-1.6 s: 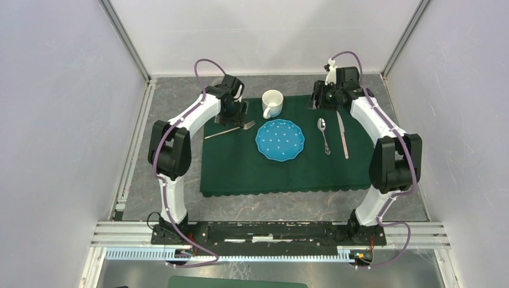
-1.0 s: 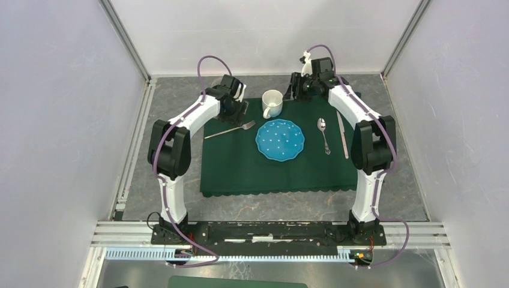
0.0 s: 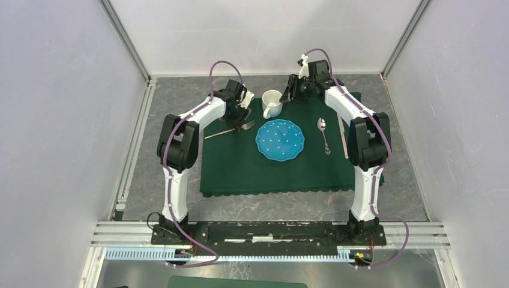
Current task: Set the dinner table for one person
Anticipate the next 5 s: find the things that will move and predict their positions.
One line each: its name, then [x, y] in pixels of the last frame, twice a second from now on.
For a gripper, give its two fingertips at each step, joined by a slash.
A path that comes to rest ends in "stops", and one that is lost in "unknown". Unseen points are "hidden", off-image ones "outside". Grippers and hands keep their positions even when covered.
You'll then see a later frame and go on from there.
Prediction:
silver fork: [231, 130] [231, 130] [231, 130] [232, 131] [234, 132] [233, 138] [231, 143] [228, 141] stops
robot's left gripper: [230, 124]/[239, 130] [231, 124]/[239, 129] [230, 125]/[239, 131] [232, 127]/[238, 131] [236, 130]/[237, 130] [235, 133]/[236, 134] [231, 138]/[232, 138] [226, 136]/[227, 136] [226, 134]/[227, 134] [226, 134]/[227, 134] [217, 131]/[236, 129]

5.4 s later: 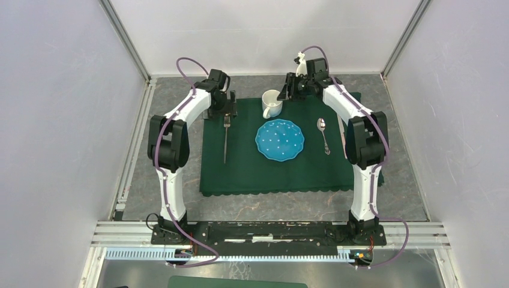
white and blue mug: [272, 104] [271, 103] [273, 104] [276, 107] [277, 108] [285, 98] [318, 98] [331, 101] stops
robot's right gripper: [277, 99]/[284, 99] [276, 97]/[283, 98] [278, 103]/[285, 103] [285, 110]/[286, 111] [285, 110]/[286, 110] [290, 98]/[292, 99] [331, 100]/[332, 100] [340, 105]/[342, 105] [342, 103]/[343, 103] [339, 103]/[340, 104] [338, 104]/[339, 104]

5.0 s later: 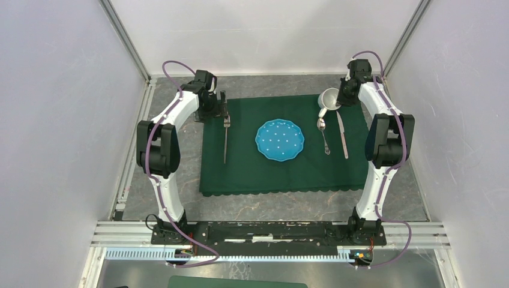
robot's right gripper: [338, 104]/[339, 104] [338, 106]/[339, 106] [336, 109]/[338, 110] [337, 107]/[338, 108] [333, 102]/[341, 104] [334, 97]/[345, 99] [321, 132]/[329, 133] [321, 137]/[328, 137] [322, 135]/[329, 134] [325, 134]/[332, 133] [327, 135]/[330, 134]

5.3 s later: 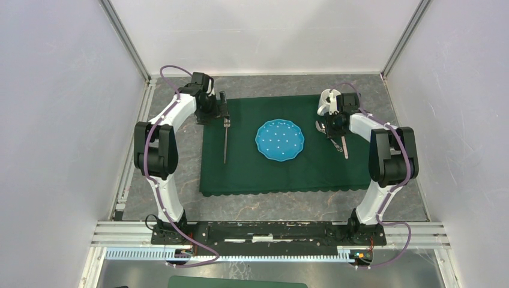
robot's left gripper: [210, 123]/[228, 118] [209, 123]/[228, 118] [209, 123]/[228, 118] [209, 123]/[227, 118] [208, 122]/[226, 117] [208, 123]/[226, 118] [208, 123]/[226, 118] [208, 123]/[226, 118] [217, 124]/[235, 120] [232, 123]/[251, 120] [234, 125]/[251, 122]
robot's right gripper: [327, 136]/[329, 136] [328, 141]/[328, 141] [325, 145]/[326, 145] [324, 145]/[325, 145] [323, 140]/[323, 140] [323, 138]/[323, 138] [318, 138]/[327, 137] [317, 97]/[332, 95] [322, 117]/[337, 117] [323, 112]/[338, 112] [325, 109]/[342, 110]

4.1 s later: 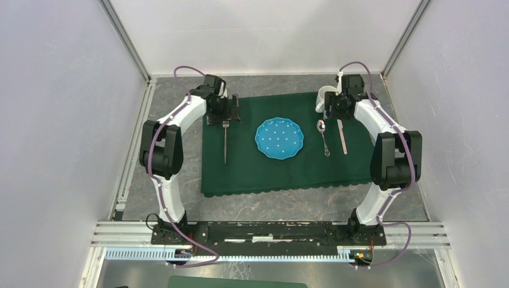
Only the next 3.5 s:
robot's left gripper: [222, 125]/[241, 121] [233, 123]/[251, 120] [234, 124]/[252, 120] [235, 121]/[253, 118] [239, 117]/[256, 114] [241, 114]/[259, 111] [239, 94]/[257, 89] [226, 93]/[245, 88]
robot's right gripper: [324, 117]/[340, 118] [323, 112]/[338, 112] [326, 109]/[343, 110] [328, 110]/[344, 111] [329, 111]/[345, 112] [332, 111]/[349, 112] [328, 108]/[344, 108] [330, 105]/[346, 106]

